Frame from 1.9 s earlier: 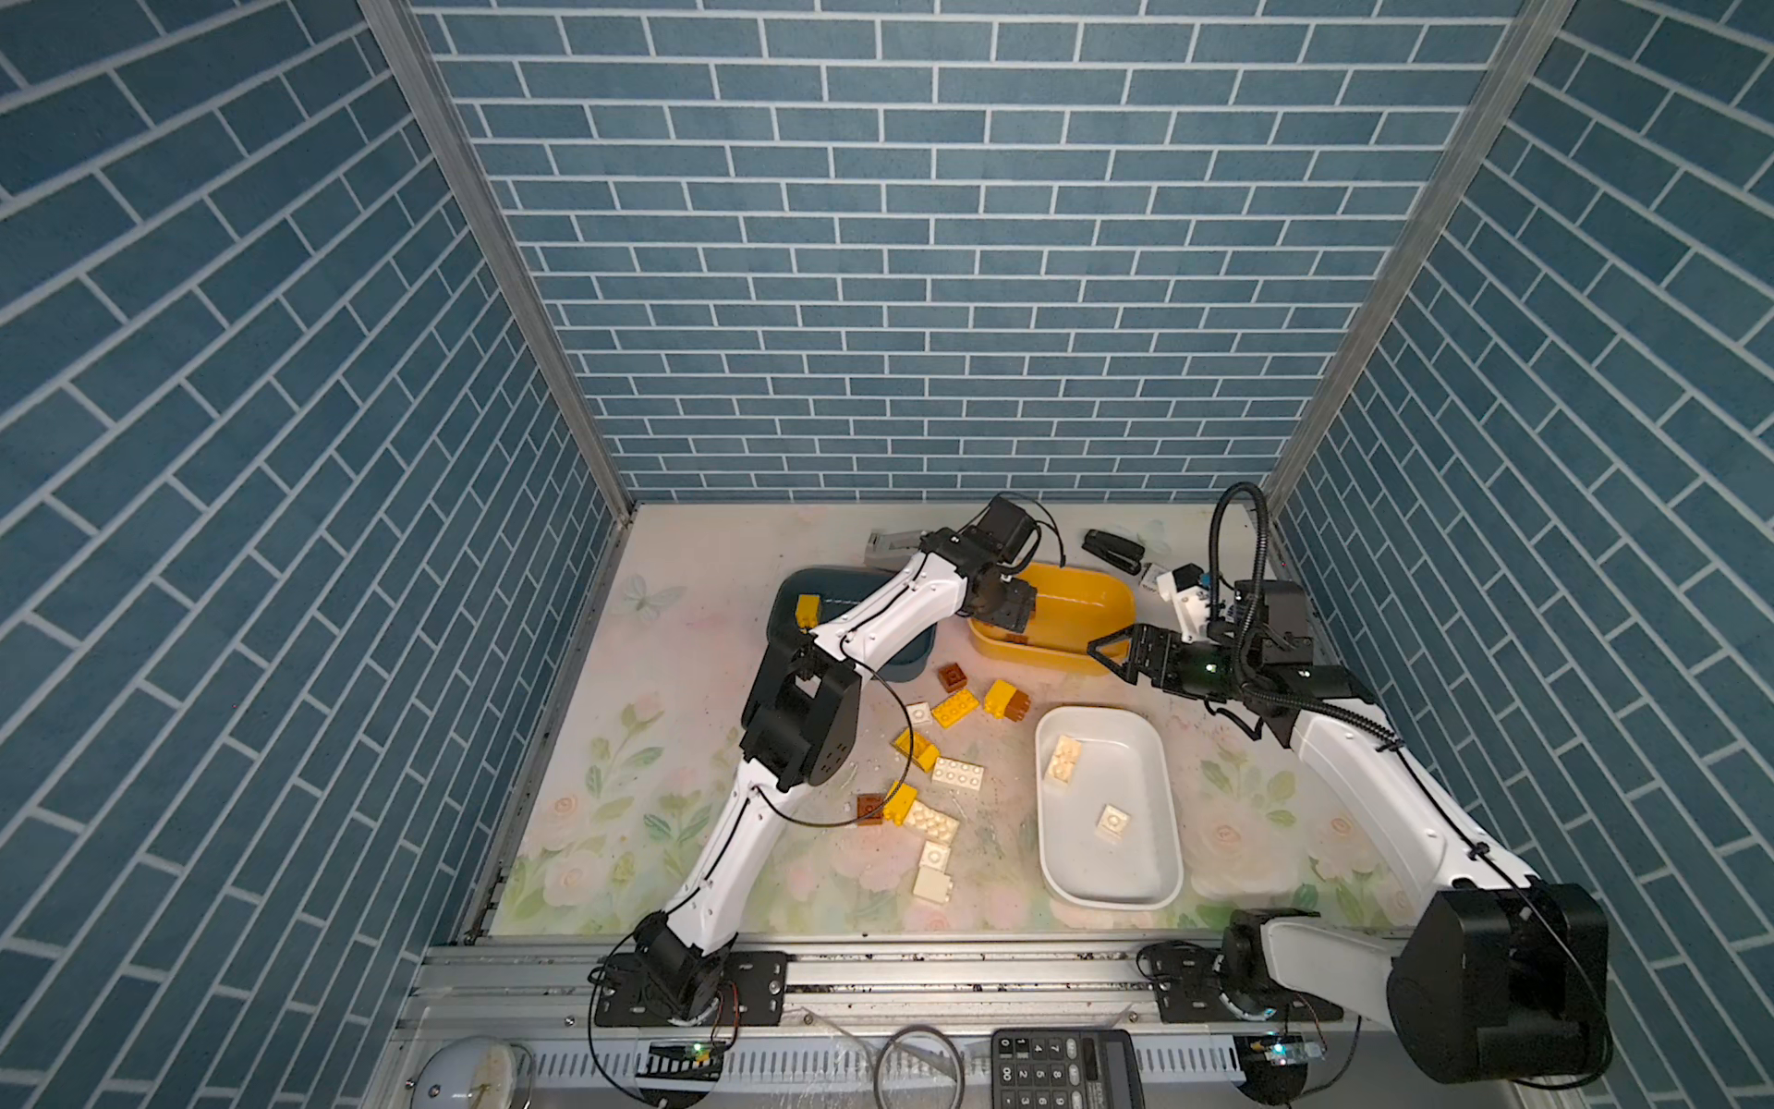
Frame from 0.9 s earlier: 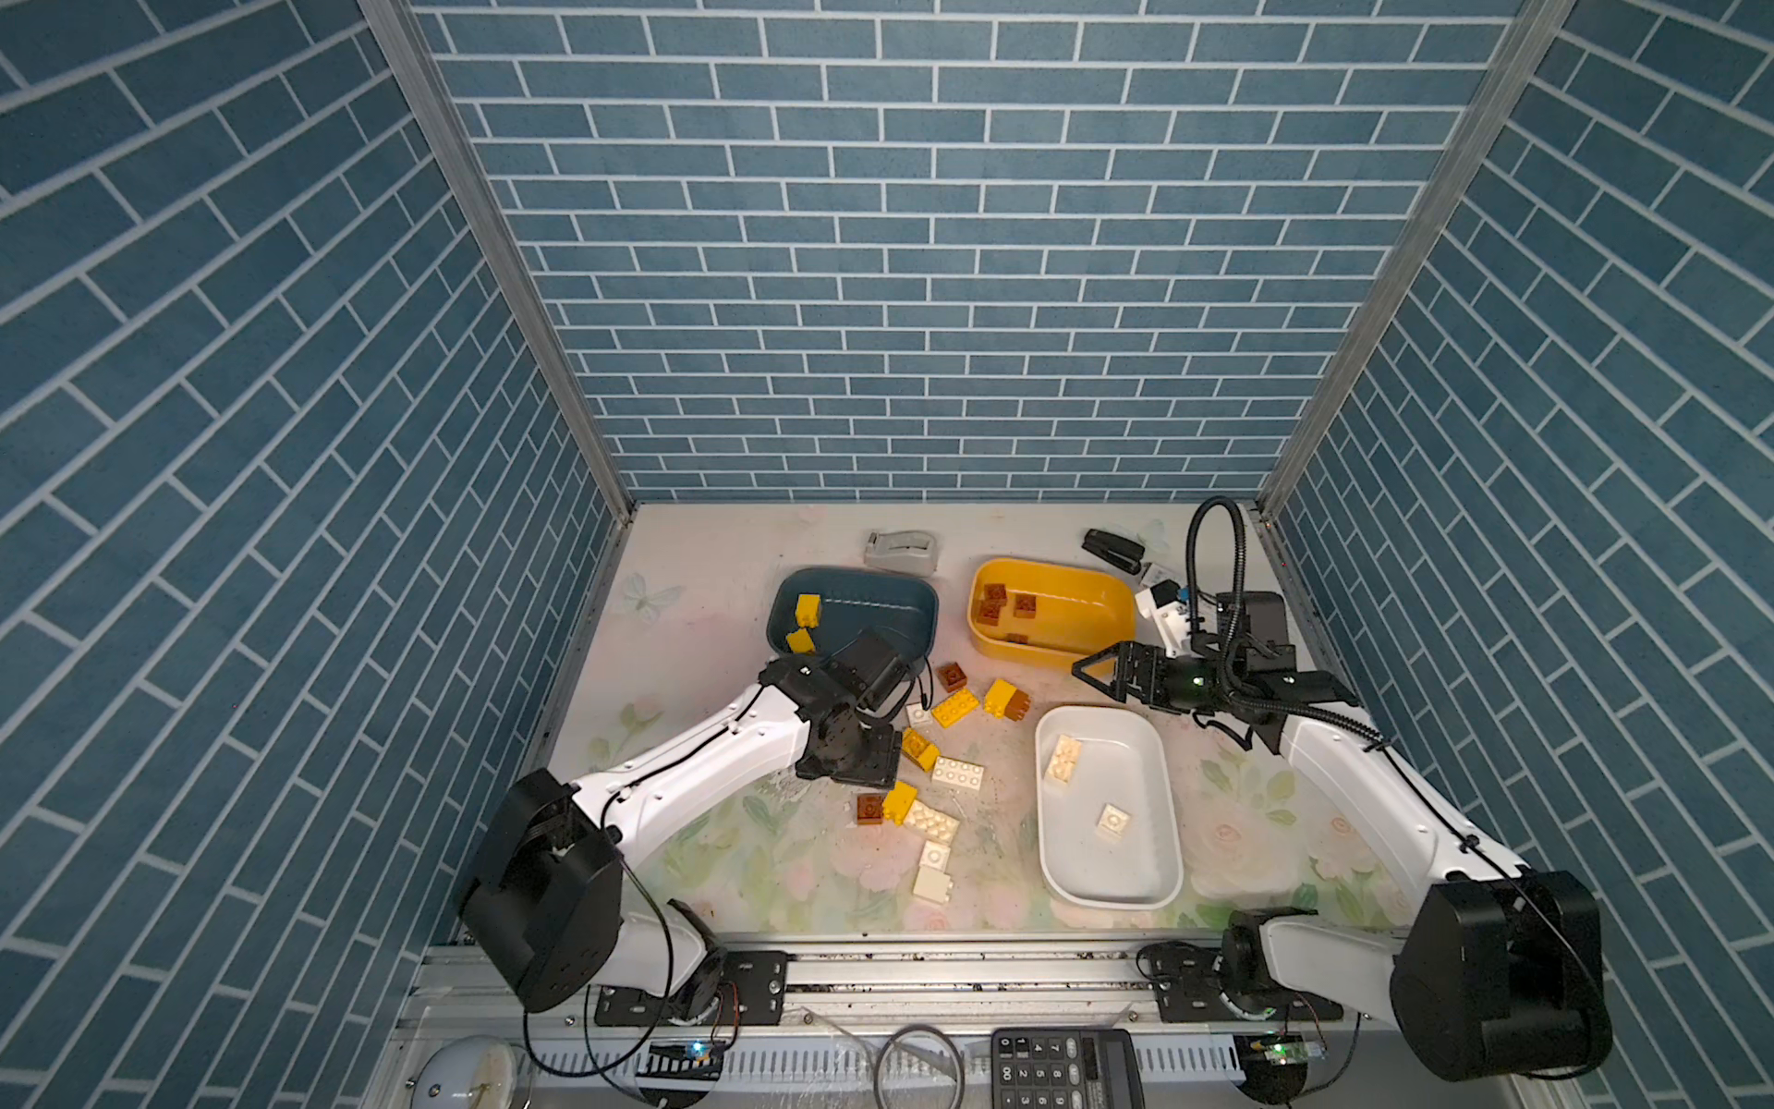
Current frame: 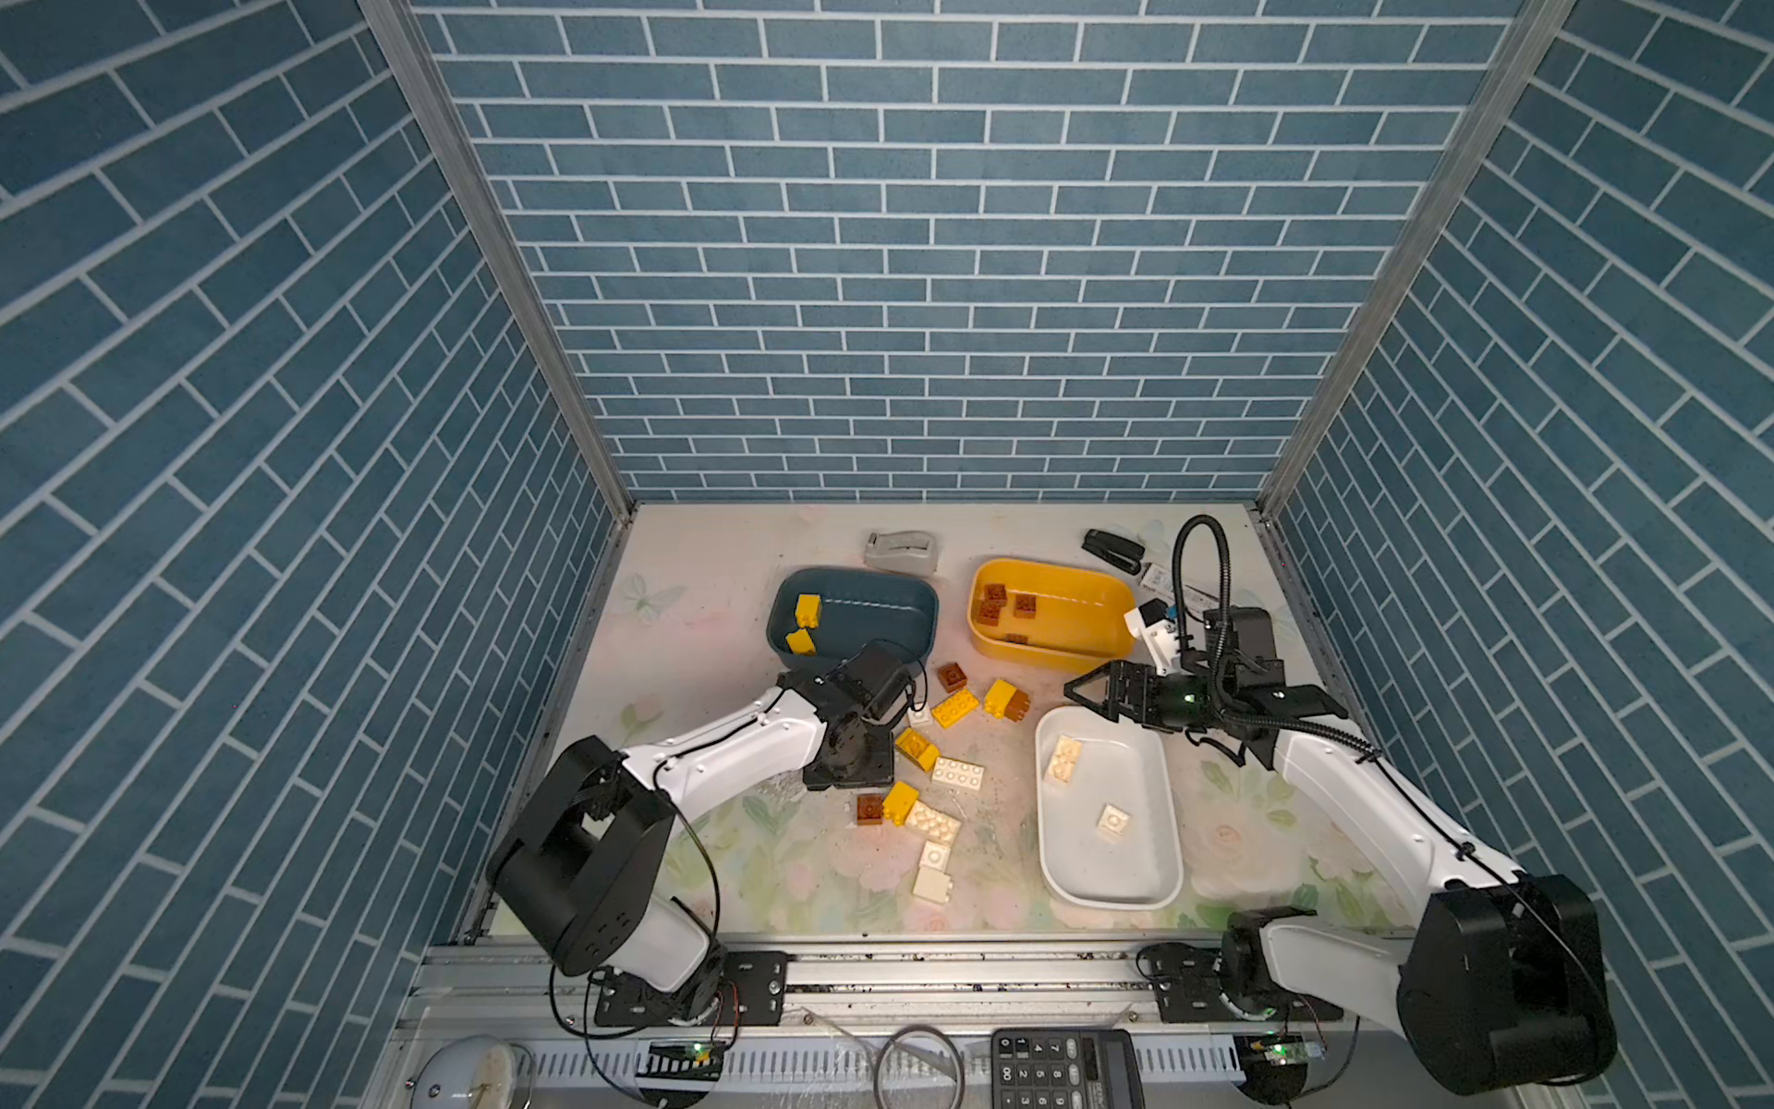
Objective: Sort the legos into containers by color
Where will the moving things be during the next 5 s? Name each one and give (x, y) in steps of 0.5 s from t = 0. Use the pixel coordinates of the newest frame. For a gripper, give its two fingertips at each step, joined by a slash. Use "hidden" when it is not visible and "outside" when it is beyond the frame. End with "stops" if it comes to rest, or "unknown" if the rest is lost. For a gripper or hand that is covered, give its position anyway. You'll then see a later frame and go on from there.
small brown lego brick: (868, 810) (868, 810) hidden hidden hidden (1009, 621) stops
robot's left gripper: (838, 777)/(881, 774) (846, 796)/(889, 794) (849, 814)/(883, 814) (864, 780)/(887, 782) (948, 641)/(969, 644) (1005, 599)/(1024, 602) (993, 604)/(1037, 611) (929, 664)/(977, 671) (904, 713)/(946, 718) (901, 718)/(940, 724) (898, 719)/(932, 725)
robot's right gripper: (1067, 688)/(1103, 697) (1066, 688)/(1103, 698) (1066, 688)/(1102, 698) (1066, 688)/(1102, 698) (1080, 651)/(1115, 662) (1090, 645)/(1131, 658) (1094, 647)/(1138, 659) (1091, 650)/(1134, 662) (1088, 659)/(1130, 671) stops

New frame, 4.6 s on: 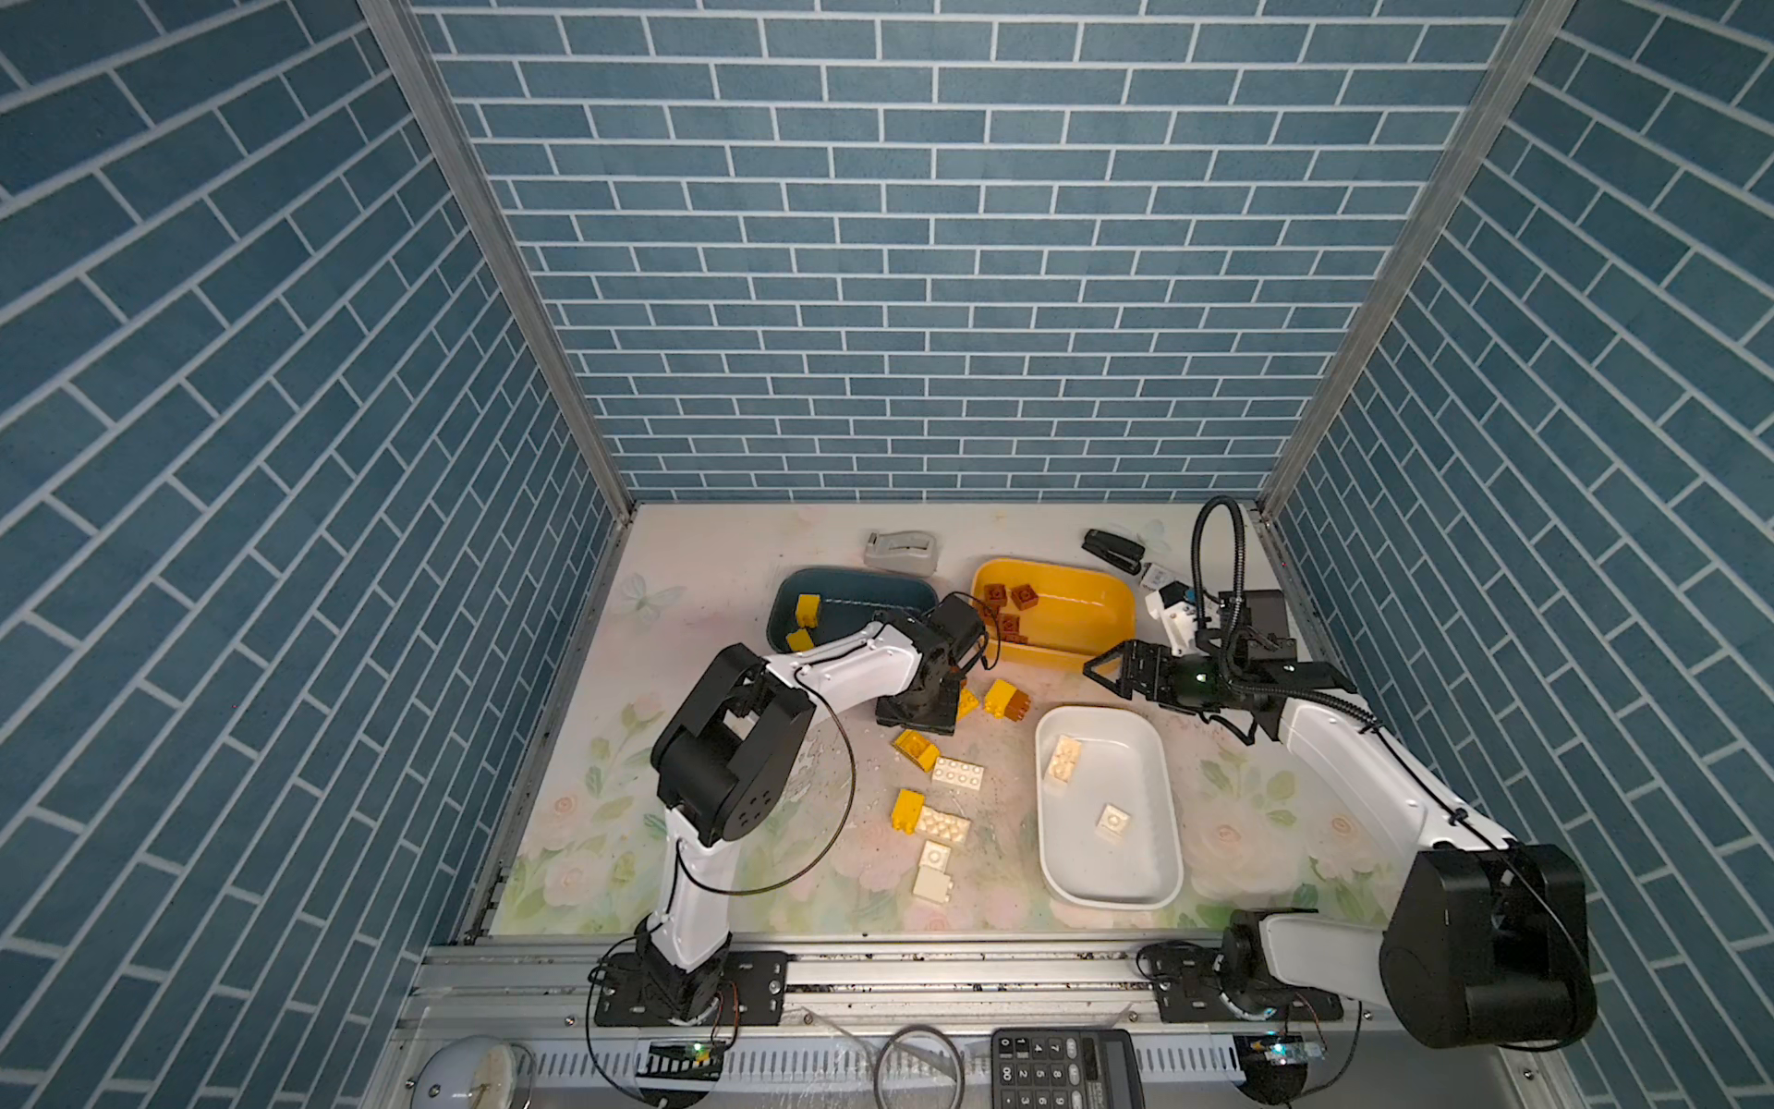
robot's left gripper: (902, 720)/(939, 726) (895, 715)/(928, 721) (886, 712)/(918, 718) (878, 718)/(913, 723) (886, 712)/(911, 716) (896, 712)/(917, 717) (1011, 725)/(1031, 735) (1065, 792)/(1089, 812) (1007, 741)/(1051, 779) (904, 726)/(961, 723) (885, 769)/(927, 733)

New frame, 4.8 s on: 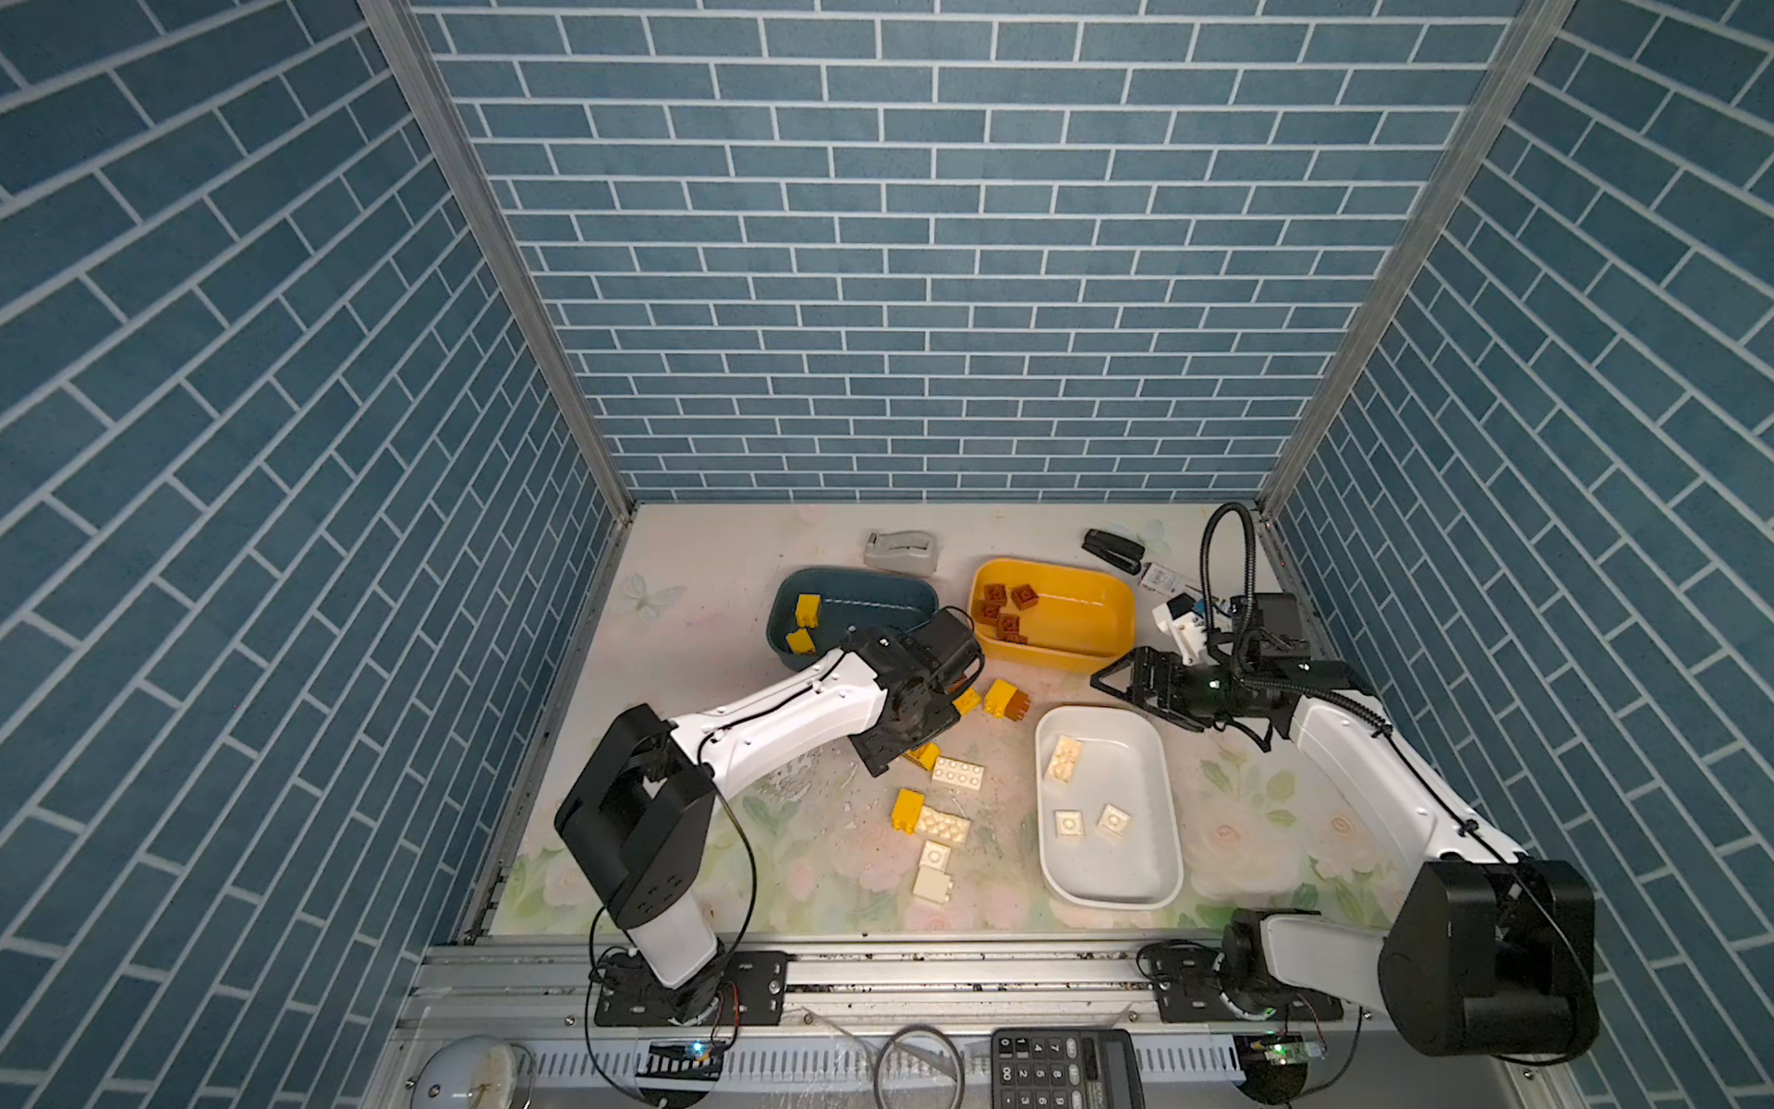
long yellow lego brick: (918, 749) (918, 751) (918, 754) hidden (880, 682) (835, 626) (828, 626) (834, 635) hidden (834, 635) (834, 635)
robot's left gripper: (883, 756)/(931, 723) (892, 774)/(927, 740) (905, 764)/(930, 737) (904, 756)/(921, 743) (863, 662)/(885, 658) (825, 623)/(846, 625) (814, 617)/(843, 620) (806, 621)/(850, 623) (862, 730)/(915, 736) (893, 798)/(939, 809) (888, 799)/(929, 812)

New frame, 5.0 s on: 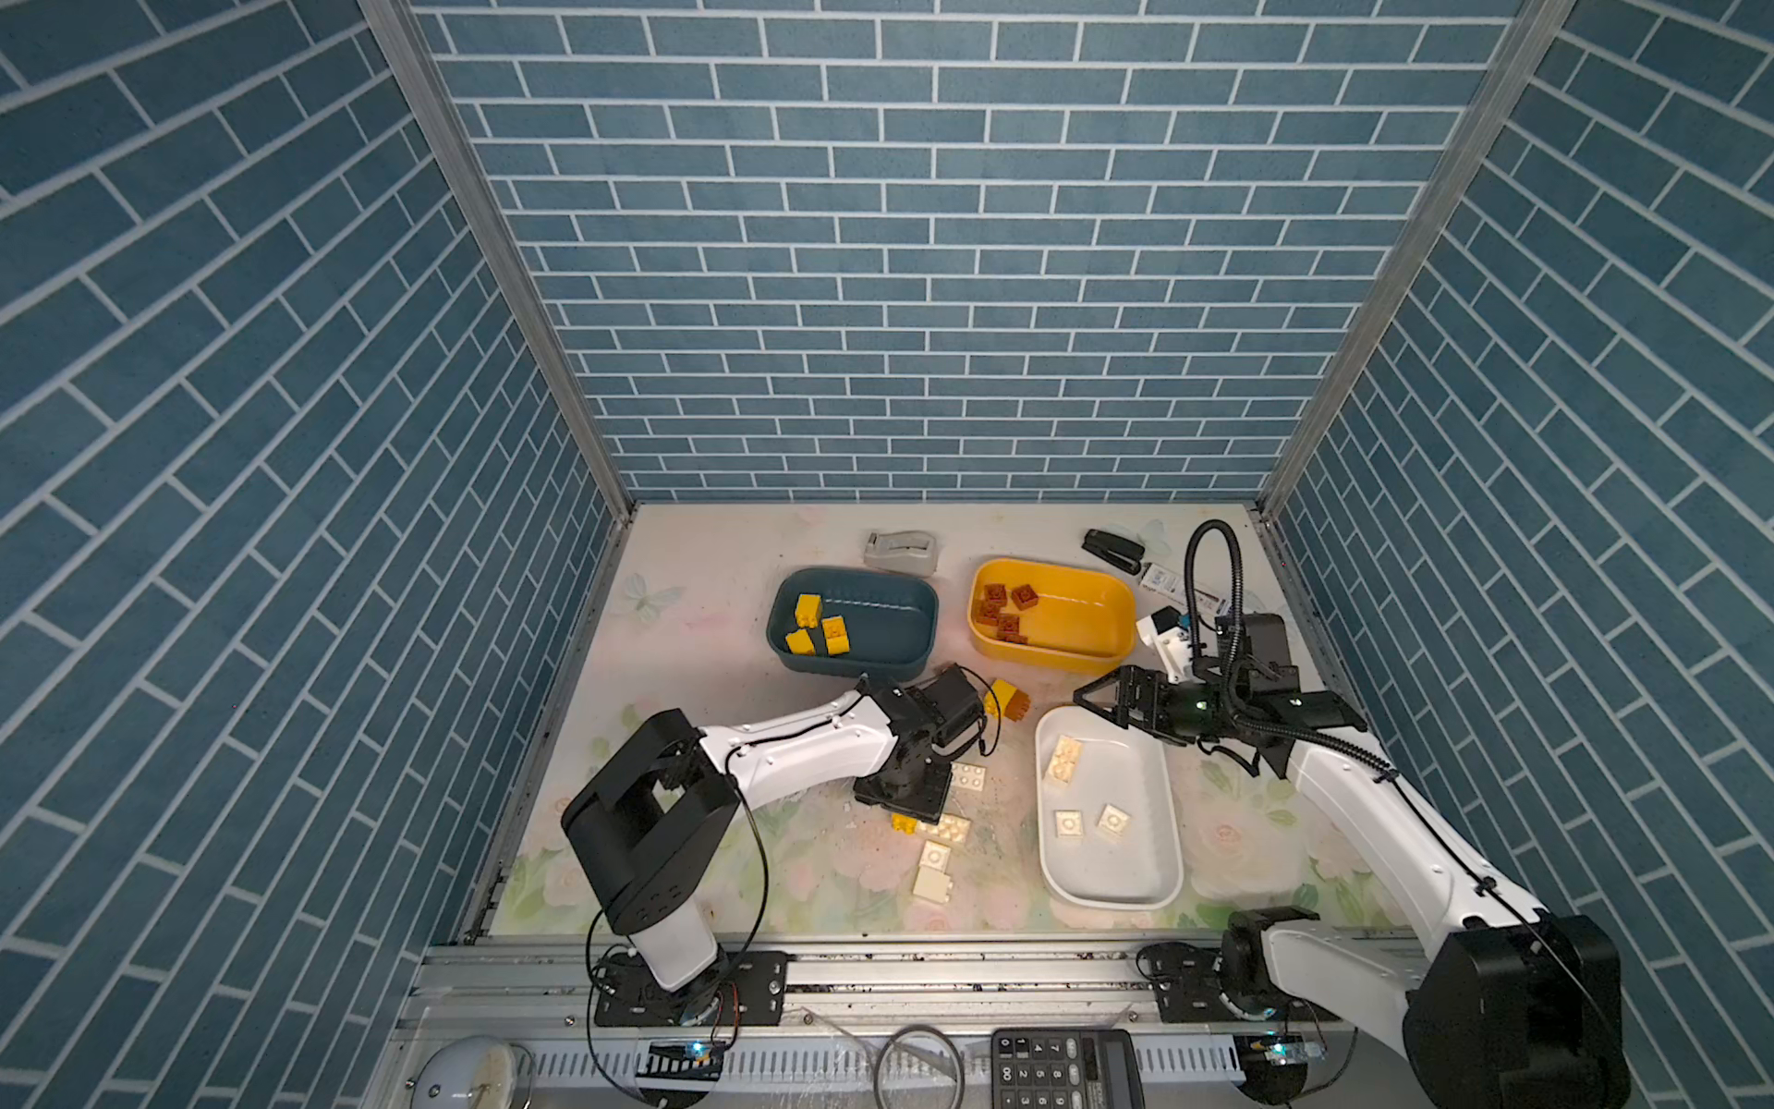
yellow lego brick: (906, 812) (898, 815) (884, 810) (884, 780) (879, 729) (837, 615) stops
robot's left gripper: (888, 799)/(929, 812) (873, 799)/(910, 812) (868, 797)/(900, 807) (875, 805)/(898, 811) (870, 724)/(893, 730) (833, 610)/(855, 614) (833, 586)/(853, 588) (821, 587)/(861, 591) (877, 689)/(923, 700) (931, 715)/(950, 758) (961, 745)/(965, 788)
robot's right gripper: (1075, 695)/(1114, 709) (1074, 696)/(1112, 711) (1073, 697)/(1111, 713) (1071, 694)/(1109, 711) (1069, 670)/(1103, 686) (1057, 656)/(1089, 669) (1057, 648)/(1091, 662) (1056, 646)/(1090, 661) (1054, 648)/(1088, 663) (1057, 659)/(1091, 673) (1071, 683)/(1109, 696)

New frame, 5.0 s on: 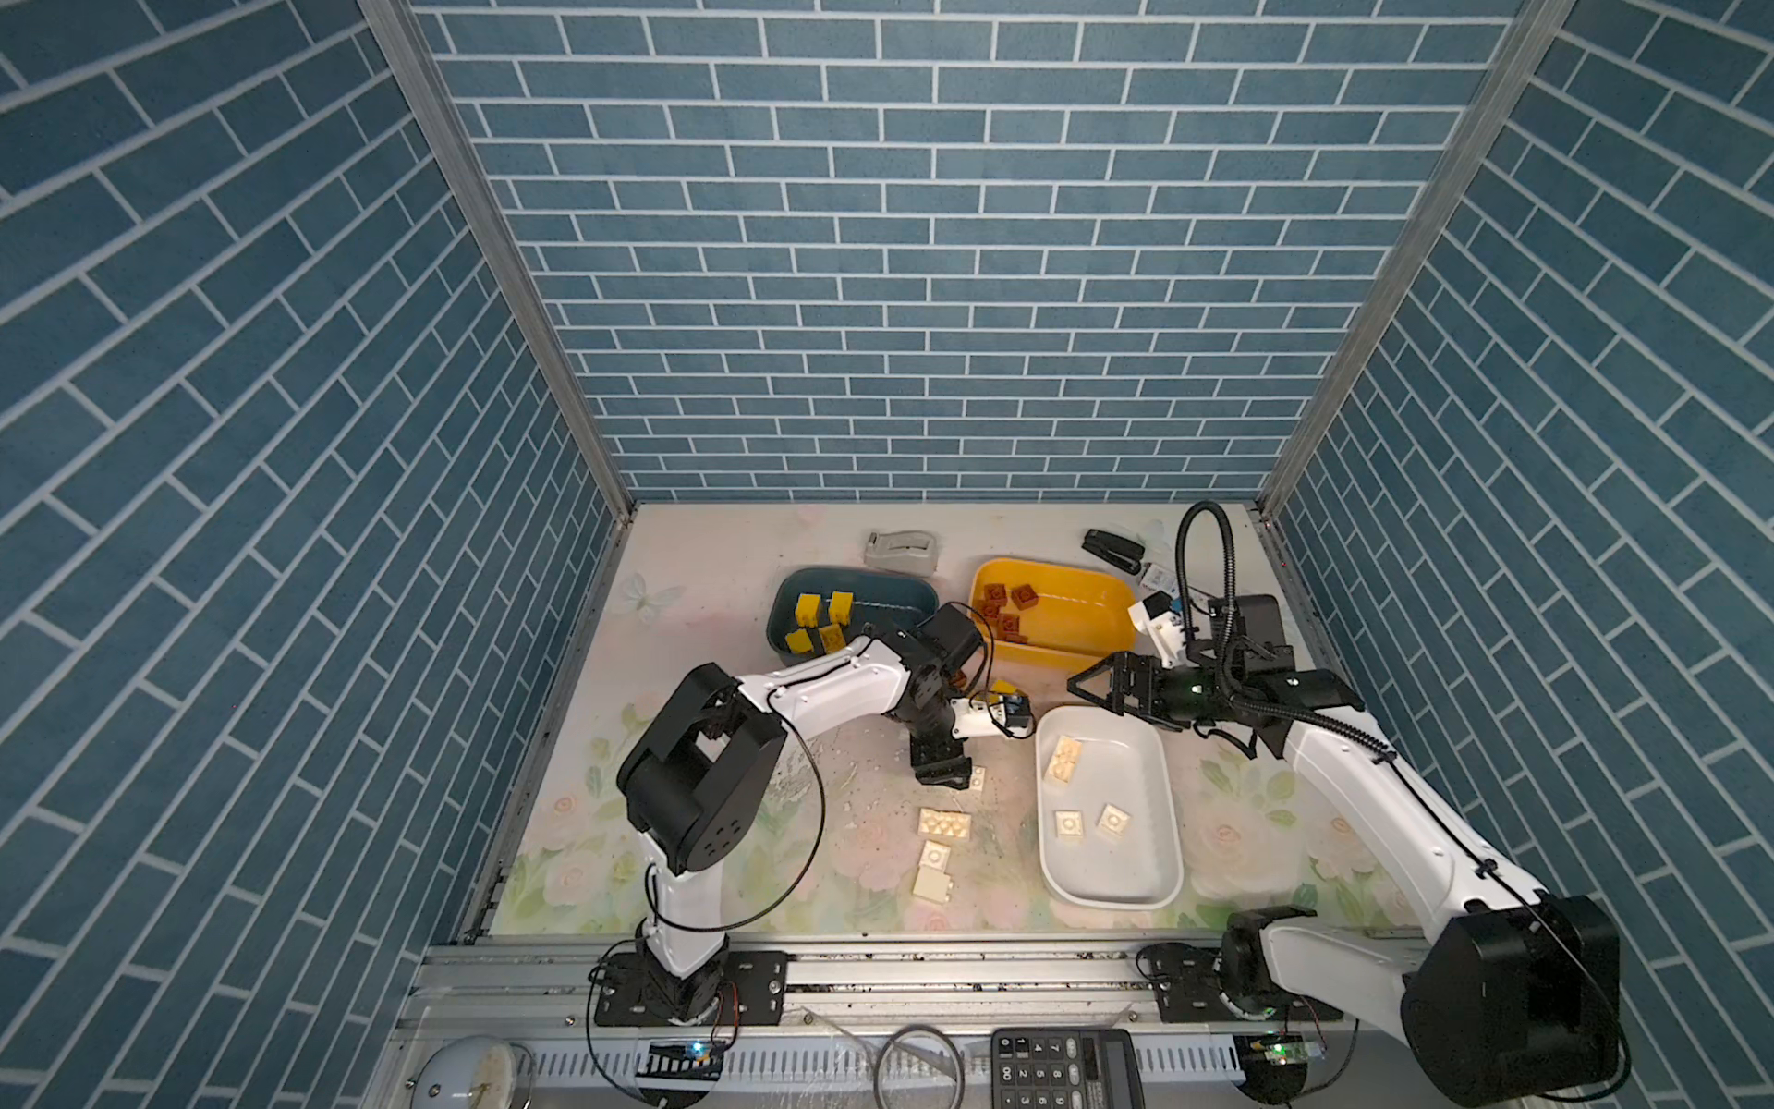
long white lego brick: (959, 774) (959, 776) hidden hidden hidden hidden (1098, 771) stops
robot's left gripper: (961, 745)/(965, 789) (964, 757)/(963, 793) (964, 768)/(963, 789) (1012, 743)/(1023, 764) (1068, 753)/(1089, 763) (1079, 749)/(1102, 756) (1072, 735)/(1113, 746) (988, 771)/(1027, 808) (944, 805)/(964, 855) (946, 802)/(962, 839) (928, 802)/(940, 829)
robot's right gripper: (1071, 683)/(1109, 696) (1079, 690)/(1119, 705) (1081, 692)/(1121, 708) (1095, 683)/(1136, 702) (1114, 673)/(1159, 694) (1134, 664)/(1181, 684) (1133, 660)/(1180, 680) (1120, 687)/(1160, 706) (1103, 702)/(1142, 717) stops

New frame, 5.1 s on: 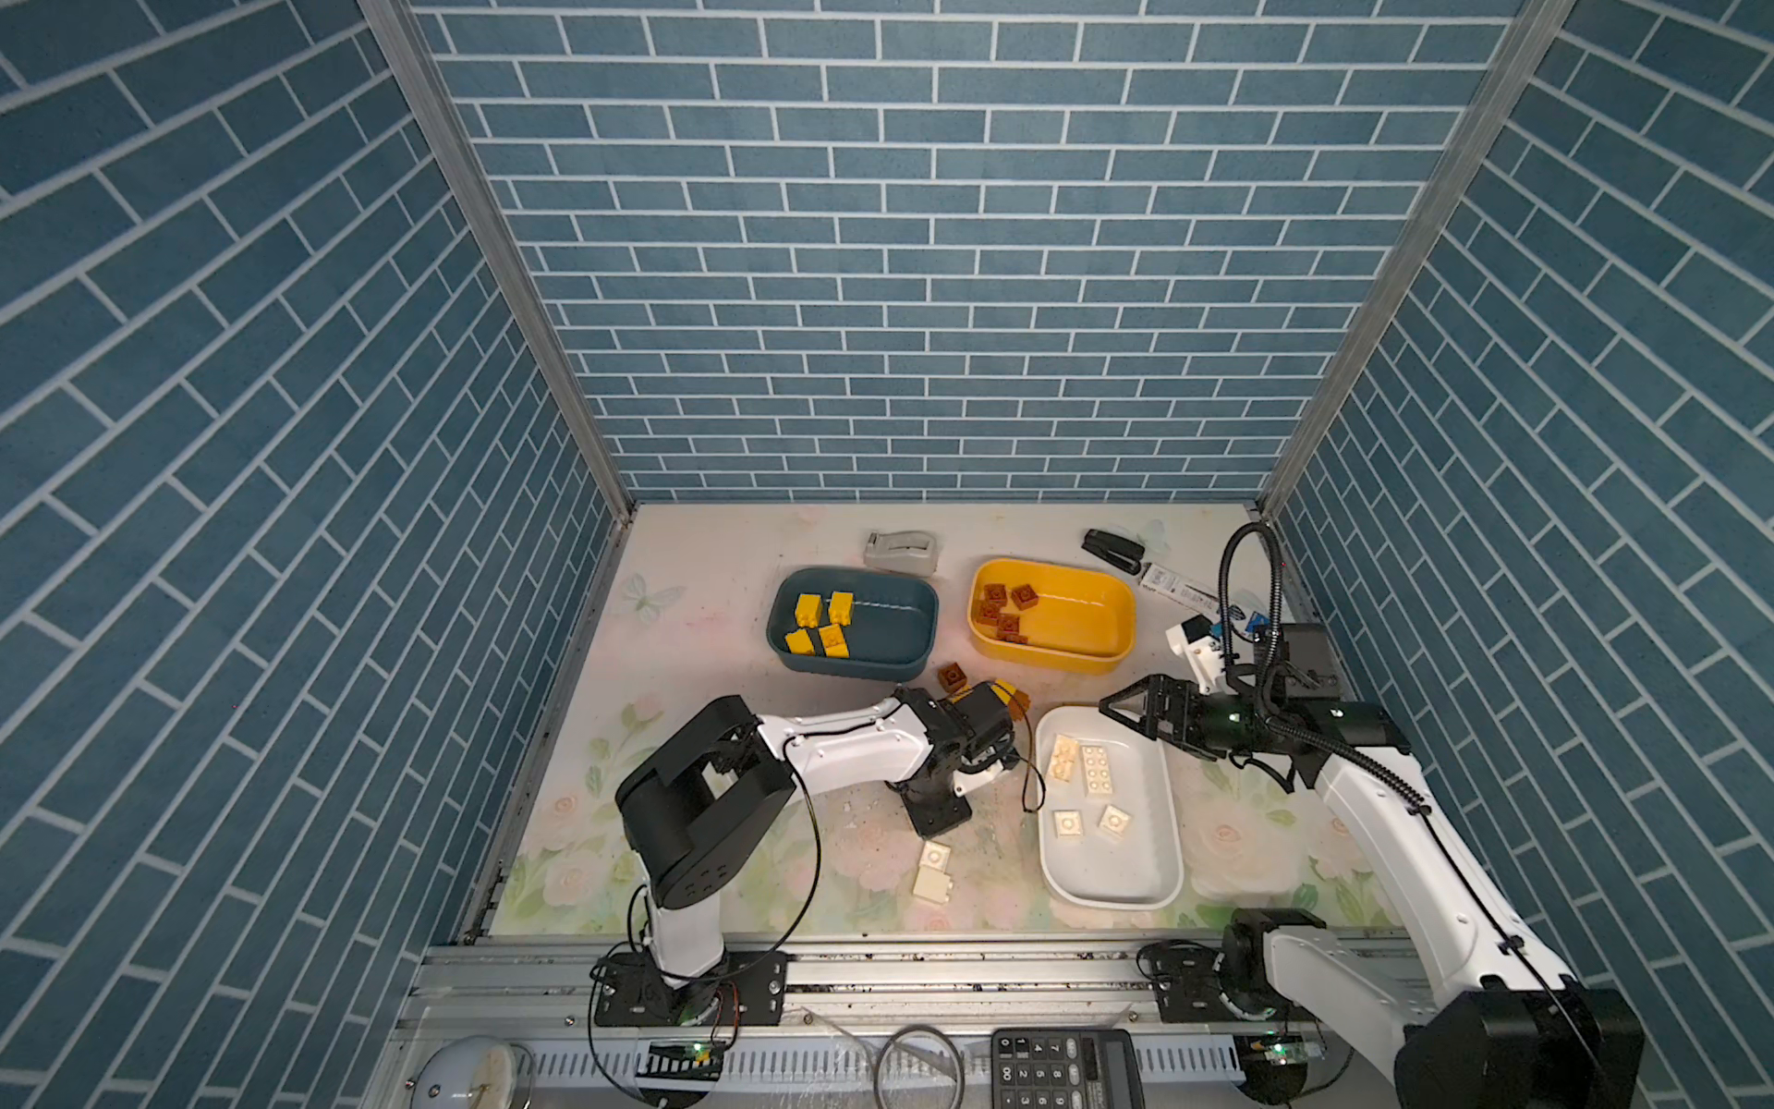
robot's left gripper: (928, 805)/(938, 827) (982, 761)/(996, 779) (1084, 782)/(1101, 800) (1084, 792)/(1097, 813) (1070, 772)/(1090, 816) (990, 784)/(1022, 831) (914, 830)/(960, 855) (921, 846)/(959, 861) (925, 857)/(946, 865) (978, 791)/(1000, 803) (1068, 813)/(1085, 831)
robot's right gripper: (1101, 705)/(1140, 721) (1109, 699)/(1151, 714) (1131, 686)/(1176, 705) (1136, 688)/(1182, 708) (1137, 686)/(1183, 705) (1132, 687)/(1175, 705) (1113, 705)/(1151, 722) (1102, 721)/(1139, 736) (1100, 724)/(1138, 741) (1110, 712)/(1150, 730) (1129, 699)/(1172, 722)

